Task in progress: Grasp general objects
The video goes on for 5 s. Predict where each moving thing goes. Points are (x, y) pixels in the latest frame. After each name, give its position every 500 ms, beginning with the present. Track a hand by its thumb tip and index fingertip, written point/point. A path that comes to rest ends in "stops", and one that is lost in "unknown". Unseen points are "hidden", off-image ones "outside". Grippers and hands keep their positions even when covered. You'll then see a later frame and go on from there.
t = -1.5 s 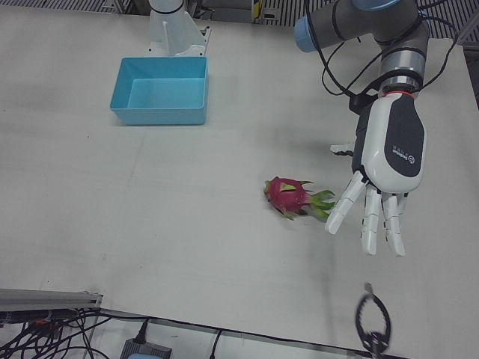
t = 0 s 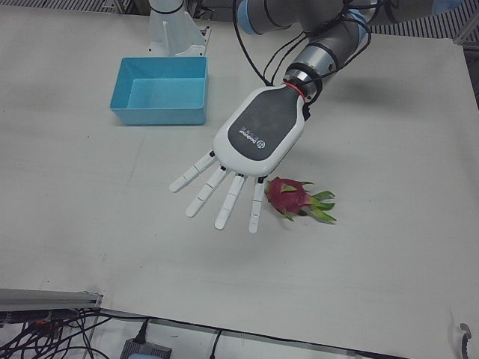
pink dragon fruit: (295, 198) (295, 198) (295, 198) (295, 198) (295, 198) (295, 197) (295, 196) (289, 190) (280, 182) (250, 147) (220, 113)
white five-fingered robot hand: (242, 141)/(172, 188) (247, 150)/(185, 194) (258, 161)/(204, 202) (274, 173)/(228, 212) (289, 185)/(250, 222) (294, 184)/(257, 223) (298, 183)/(263, 222) (291, 178)/(262, 211) (282, 169)/(259, 198) (259, 134)/(229, 167) (236, 99)/(199, 137)

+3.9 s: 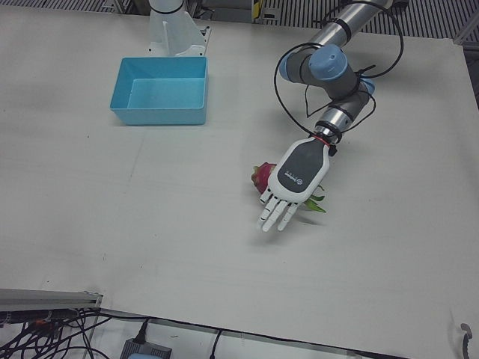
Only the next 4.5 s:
pink dragon fruit: (283, 185) (253, 151) (223, 116) (189, 90) (158, 72) (133, 55) (111, 42) (122, 57) (133, 73) (140, 83)
white five-fingered robot hand: (284, 173)/(262, 201) (261, 138)/(232, 171) (238, 103)/(202, 140) (208, 78)/(167, 117) (176, 63)/(135, 98) (148, 49)/(109, 78) (122, 37)/(85, 60) (121, 41)/(82, 57) (120, 44)/(78, 54) (119, 46)/(76, 52)

